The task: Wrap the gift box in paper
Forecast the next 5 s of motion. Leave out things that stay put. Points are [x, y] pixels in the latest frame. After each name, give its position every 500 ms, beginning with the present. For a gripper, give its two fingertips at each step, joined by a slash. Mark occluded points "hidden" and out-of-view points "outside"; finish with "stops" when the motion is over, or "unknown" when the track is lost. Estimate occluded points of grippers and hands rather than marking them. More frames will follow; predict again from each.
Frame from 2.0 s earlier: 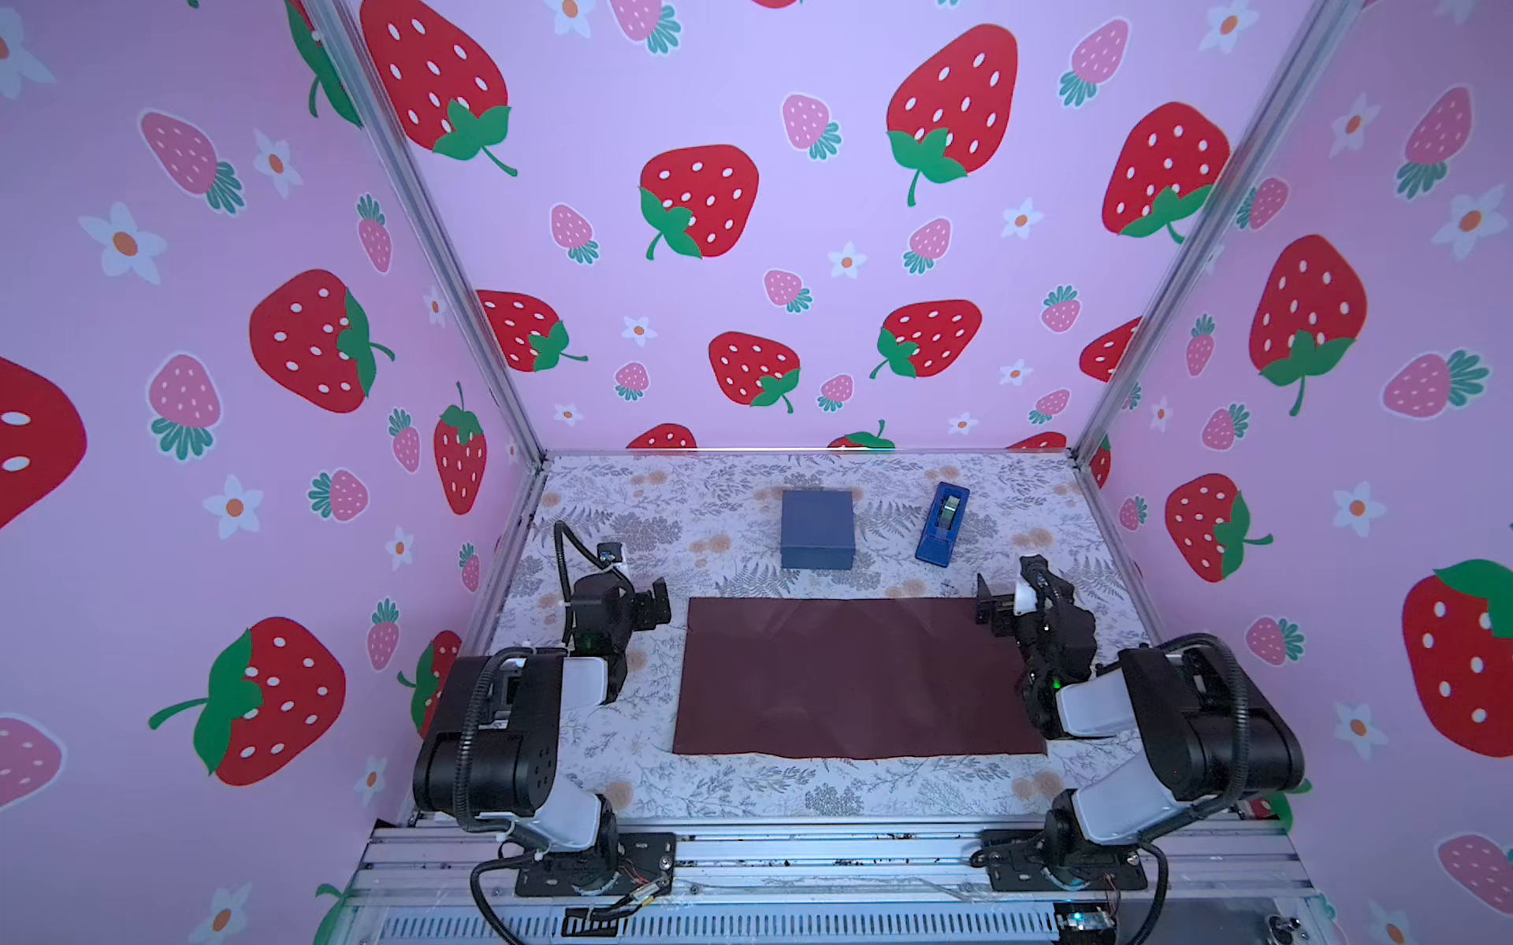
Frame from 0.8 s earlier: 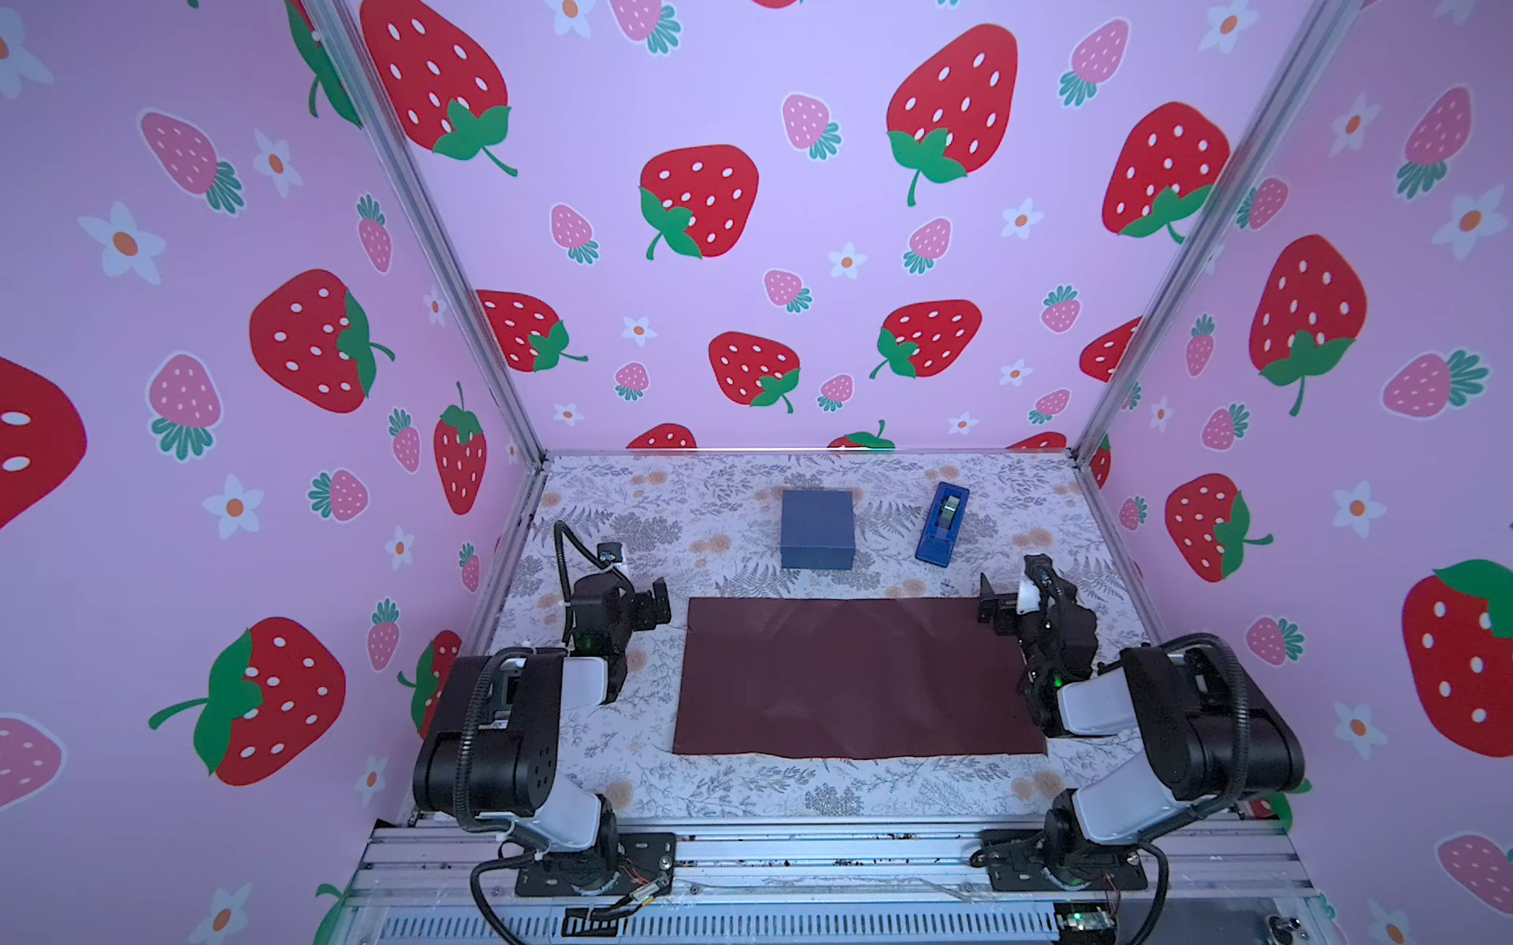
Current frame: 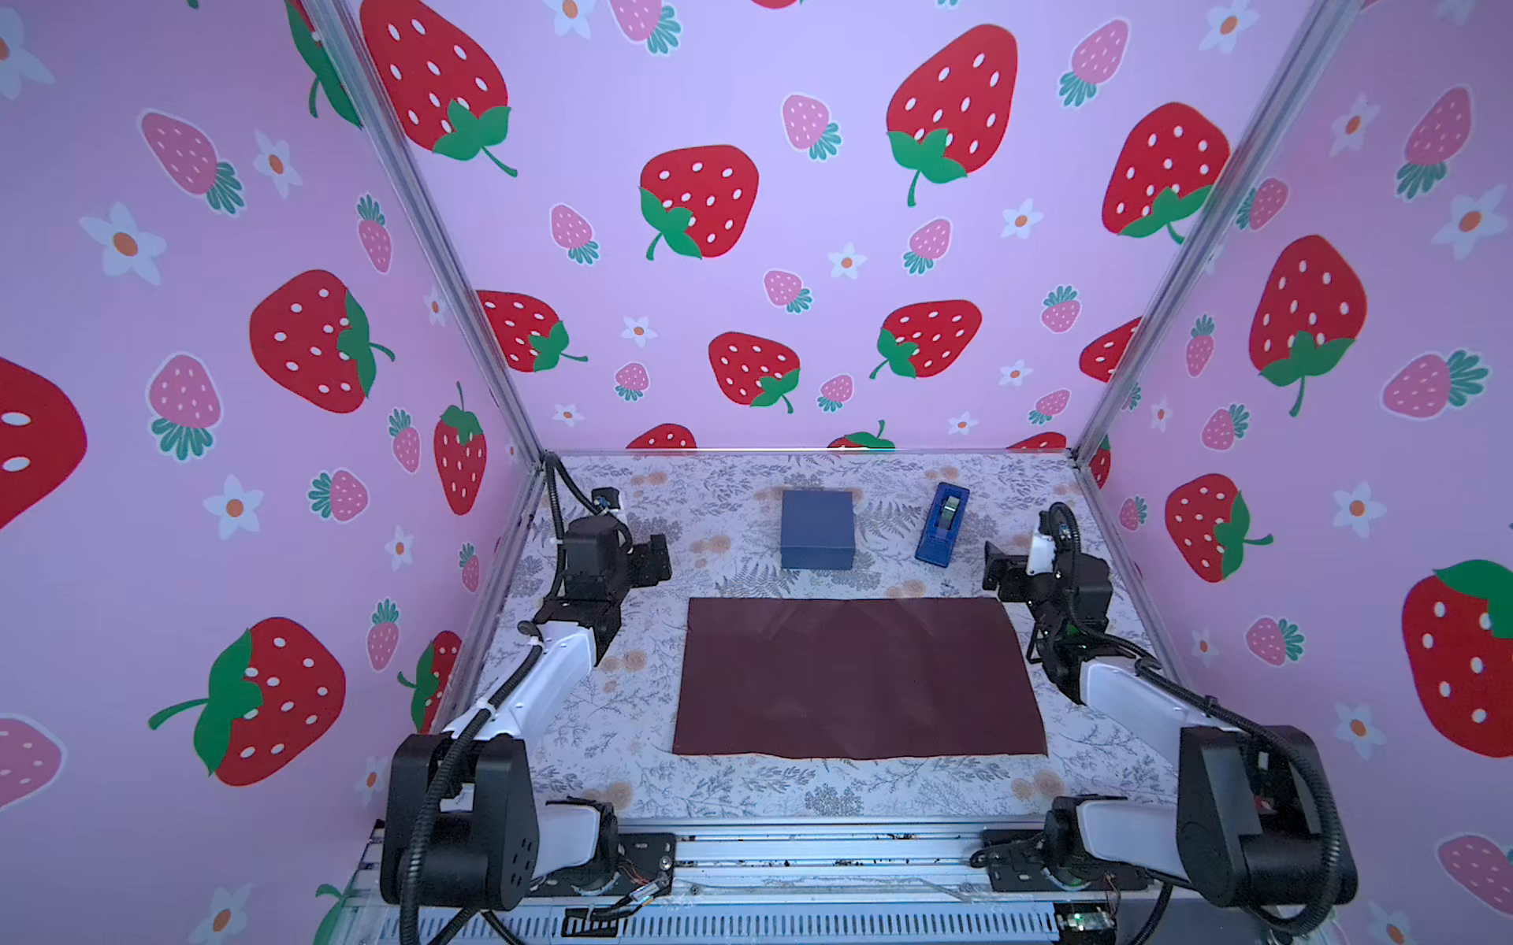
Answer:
dark red wrapping paper: [853, 678] [853, 678] [842, 680] [824, 682] [813, 681] stops
robot's left gripper: [612, 544]/[662, 538] [701, 618]/[745, 613] [690, 670]/[735, 663] [690, 683]/[735, 675] [690, 671]/[735, 665] [688, 661]/[732, 653] [690, 627]/[735, 619] [690, 632]/[735, 623] [688, 635]/[733, 627] [710, 600]/[753, 593] [732, 566]/[772, 555]
robot's right gripper: [989, 543]/[1043, 544] [976, 616]/[1020, 631] [970, 632]/[1007, 650] [953, 630]/[987, 649] [942, 632]/[975, 651] [939, 623]/[973, 641] [869, 541]/[896, 550] [840, 523]/[858, 530] [836, 531]/[845, 537] [839, 547]/[849, 555] [837, 552]/[844, 559]

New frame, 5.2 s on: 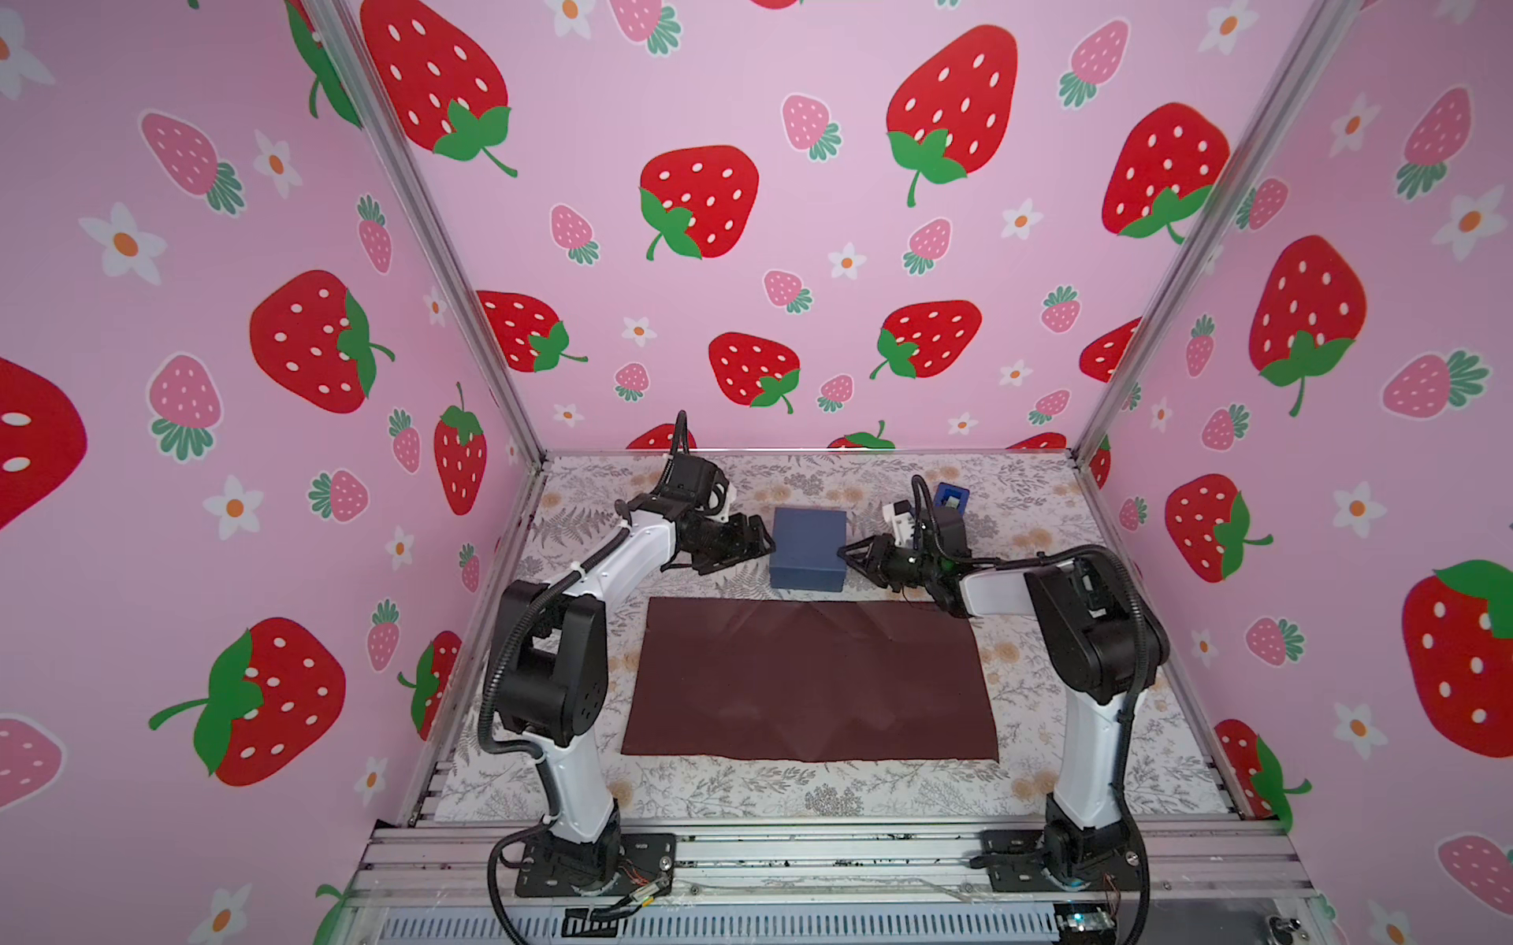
blue gift box: [809, 548] [808, 550] [811, 550] [813, 549] [817, 544] [816, 541] [810, 547] [804, 553] [807, 607] [822, 647] [828, 655]
robot's left gripper: [737, 559]/[774, 546] [747, 554]/[782, 535] [756, 554]/[791, 530] [771, 567]/[801, 541] [781, 555]/[804, 526] [793, 556]/[814, 529] [796, 554]/[815, 531] [781, 542]/[802, 519] [785, 635]/[810, 614] [803, 669]/[831, 650] [806, 669]/[837, 648]
robot's right gripper: [838, 553]/[844, 560] [842, 556]/[847, 561] [850, 554]/[853, 559] [850, 554]/[853, 559] [853, 553]/[857, 558] [855, 553]/[859, 558] [863, 554]/[872, 565] [901, 535]/[913, 546] [907, 574]/[919, 585] stops

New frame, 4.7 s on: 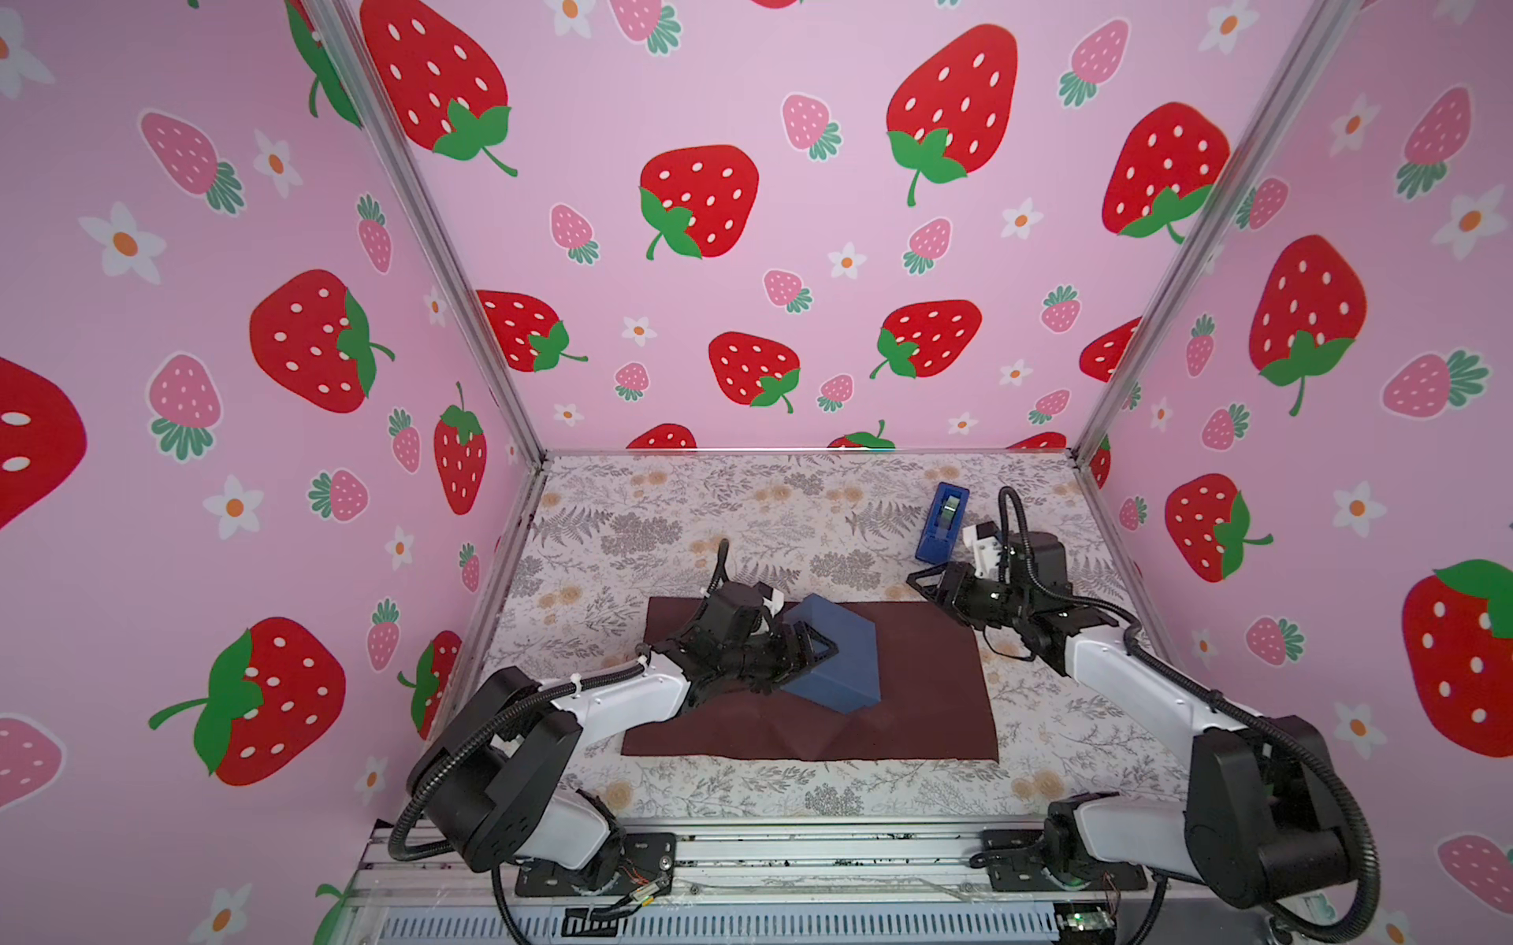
robot's left gripper: [808, 667]/[836, 649] [799, 674]/[835, 651] [763, 680]/[811, 661] [761, 671]/[809, 655] [770, 669]/[816, 653] [771, 669]/[816, 653] [772, 670]/[818, 654] [773, 672]/[818, 656] [775, 671]/[820, 655] [773, 669]/[819, 655] [784, 634]/[820, 627]
robot's right gripper: [909, 579]/[921, 590] [908, 584]/[921, 596] [880, 610]/[900, 624] [841, 644]/[863, 654] [826, 654]/[849, 662] [824, 654]/[848, 662] [825, 651]/[849, 659] [827, 658]/[851, 666] [829, 663]/[853, 670] [830, 665]/[857, 672] [876, 614]/[903, 624]

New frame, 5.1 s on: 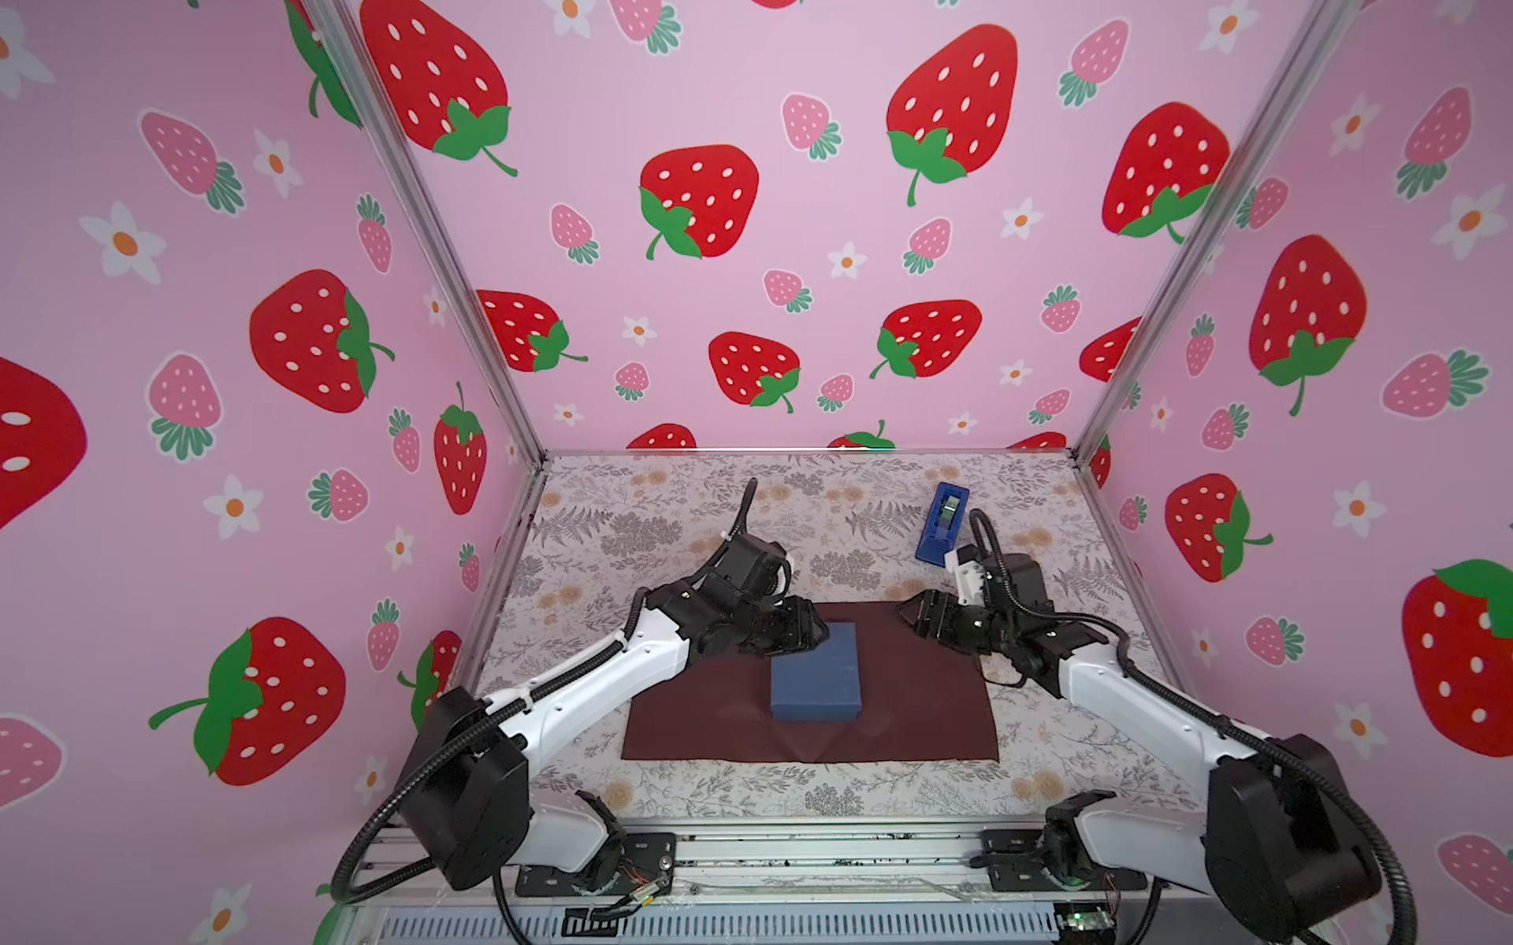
dark red wrapping paper: [806, 680] [806, 680] [808, 680] [810, 680] [811, 682] [811, 683] [803, 681] [791, 680] [779, 680] [766, 680] [765, 680]
robot's left gripper: [799, 638]/[828, 632] [805, 666]/[828, 662] [803, 669]/[826, 665] [803, 669]/[826, 665] [803, 669]/[826, 664] [803, 669]/[826, 665] [801, 662]/[825, 658] [832, 632]/[860, 625] [841, 644]/[868, 636] [848, 645]/[857, 642] [852, 644]/[853, 643]
robot's right gripper: [894, 610]/[920, 622] [958, 628]/[984, 648] [958, 664]/[985, 684] [958, 668]/[982, 686] [956, 667]/[977, 681] [957, 683]/[973, 692] [960, 668]/[962, 669] [900, 675]/[900, 675] [860, 680]/[860, 680] stops

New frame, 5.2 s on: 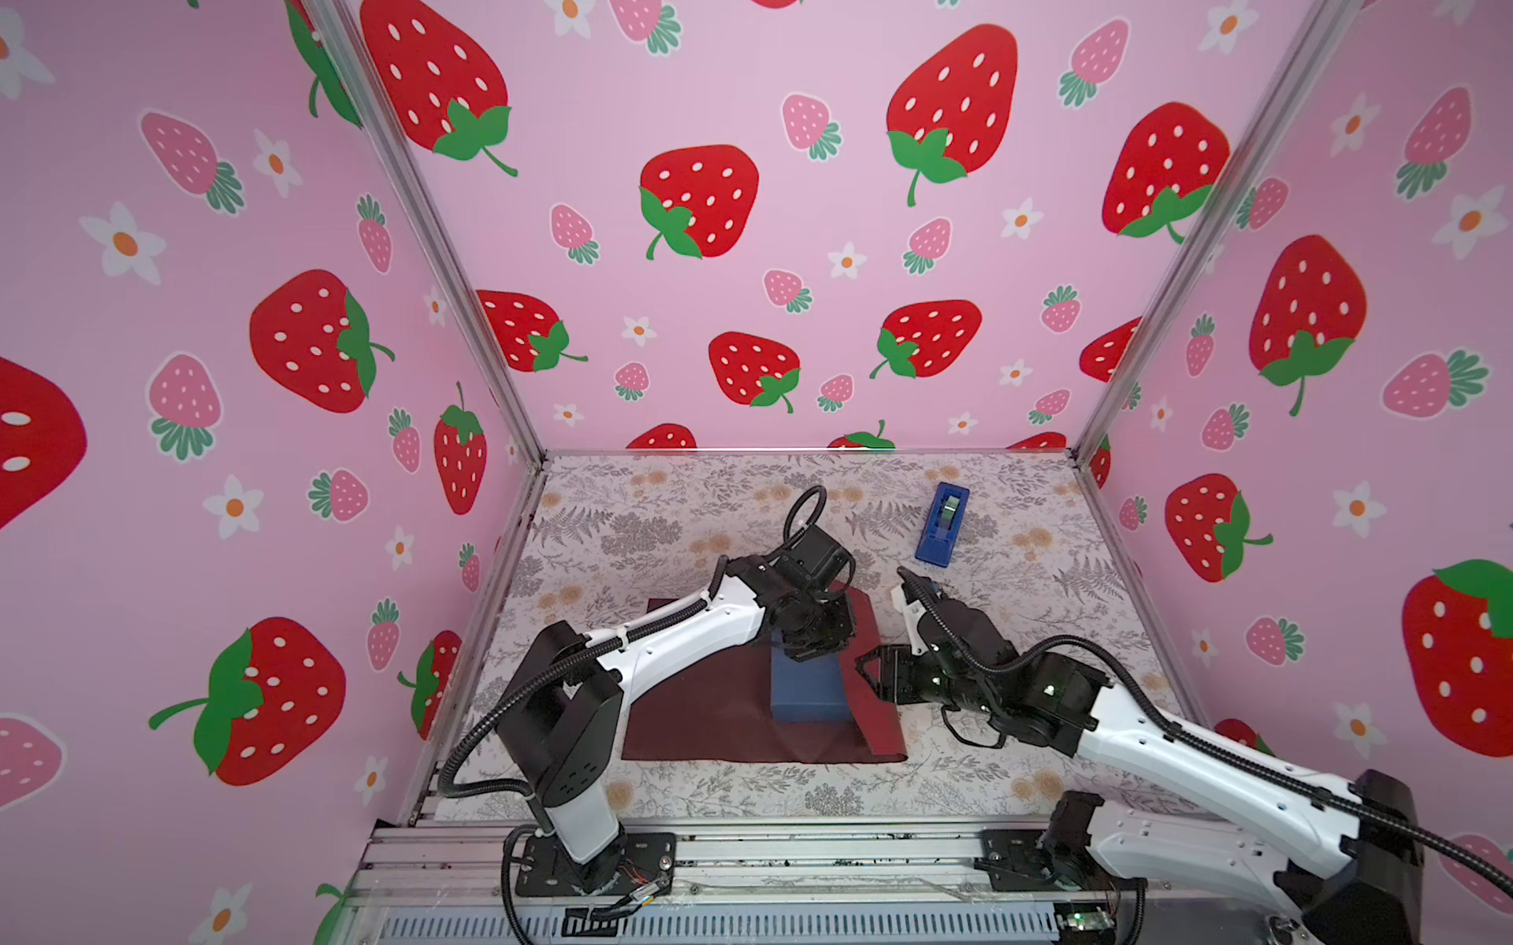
robot's left gripper: [847, 643]/[848, 643] [819, 635]/[820, 635] [793, 632]/[794, 632] [780, 645]/[781, 645] [748, 635]/[763, 630] [748, 673]/[770, 663] [764, 669]/[774, 663] [773, 663]/[777, 661] [784, 660]/[786, 659] stops
robot's right gripper: [857, 663]/[881, 662] [872, 648]/[896, 649] [835, 653]/[857, 653] [815, 660]/[831, 661] [814, 662]/[829, 662] [815, 661]/[829, 661] [815, 661]/[830, 662] [850, 636]/[865, 638] [864, 640]/[879, 644] [840, 647]/[851, 651] [833, 647]/[841, 650]

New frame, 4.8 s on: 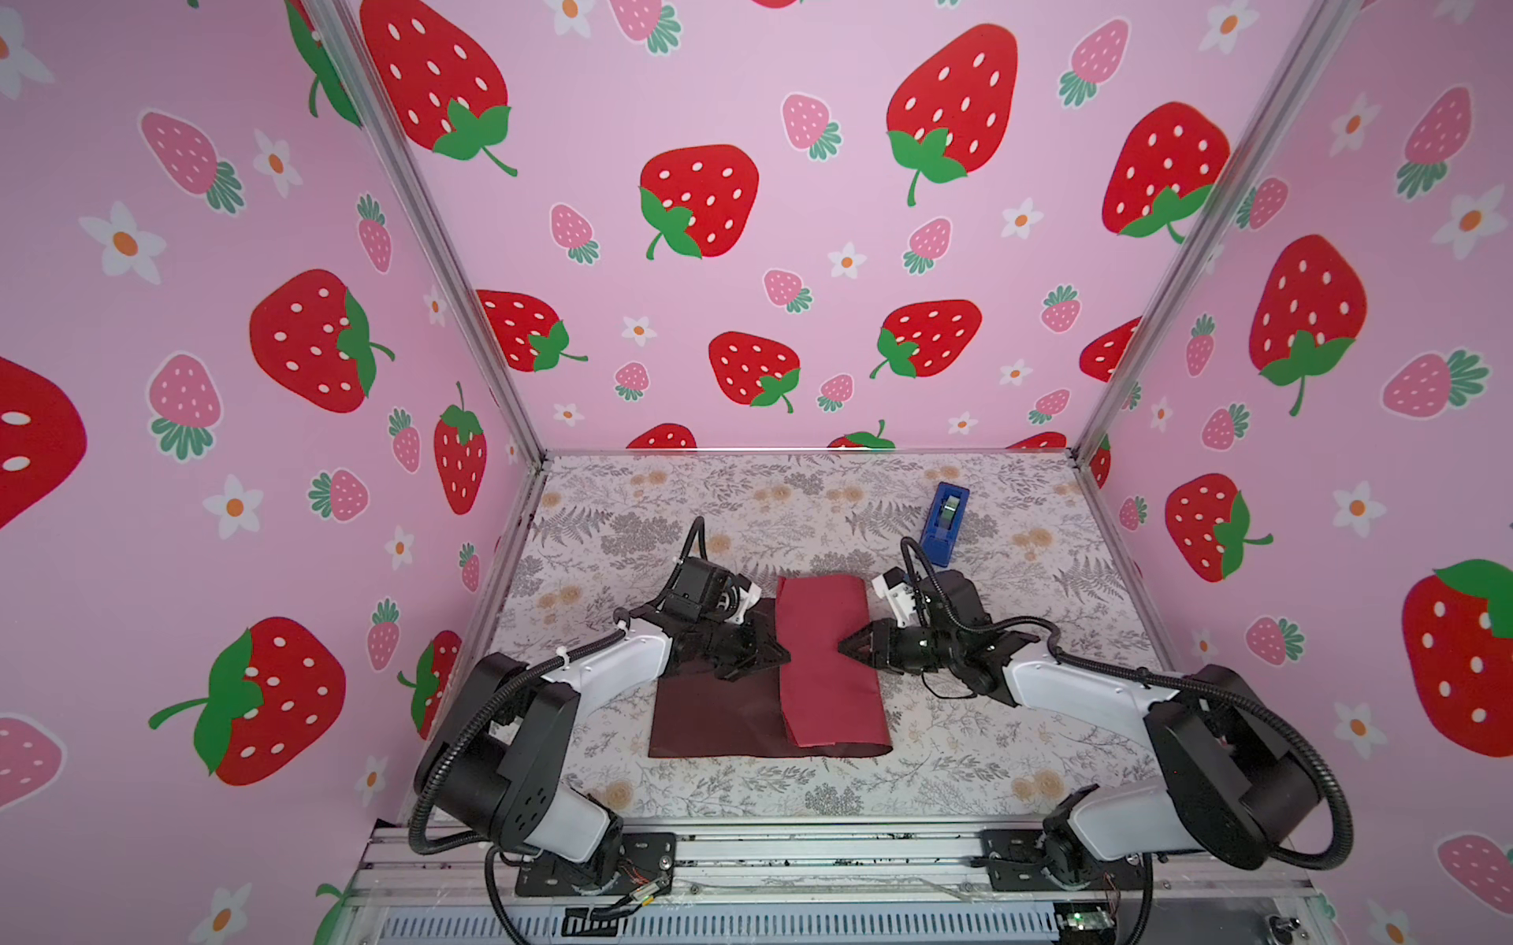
dark red wrapping paper: [771, 671] [771, 671] [771, 671] [771, 671] [771, 671] [771, 671] [775, 671] [783, 670] [798, 668] [814, 666] [818, 666]
robot's left gripper: [788, 659]/[789, 659] [788, 659]/[789, 659] [758, 671]/[772, 665] [664, 658]/[690, 643] [652, 679]/[682, 663] [663, 682]/[692, 666] [671, 665]/[690, 654] [685, 653]/[686, 653] [727, 652]/[727, 651] [773, 636]/[773, 636] [804, 648]/[805, 648]

